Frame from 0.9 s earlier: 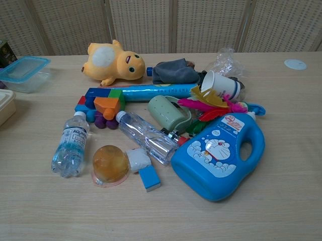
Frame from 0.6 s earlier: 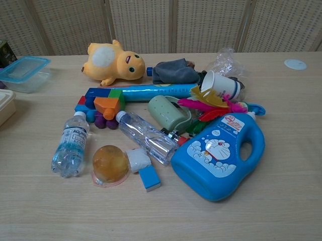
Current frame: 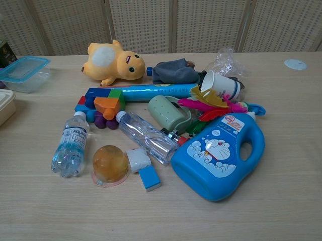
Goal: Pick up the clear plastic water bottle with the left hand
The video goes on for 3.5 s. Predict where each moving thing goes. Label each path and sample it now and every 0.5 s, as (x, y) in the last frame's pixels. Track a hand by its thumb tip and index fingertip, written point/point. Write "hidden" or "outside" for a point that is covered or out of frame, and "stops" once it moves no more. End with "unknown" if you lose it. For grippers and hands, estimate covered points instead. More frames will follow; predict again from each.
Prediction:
clear water bottle with blue label: (71, 146) (71, 146) (71, 146) (71, 146) (71, 146) (70, 152) (60, 116) (26, 9)
robot hand: outside (0, 135)/(52, 95) (8, 154)/(70, 115) (32, 162)/(93, 128) (51, 163)/(105, 133) (57, 167)/(87, 149) (57, 140)/(84, 115) (37, 41)/(53, 10)

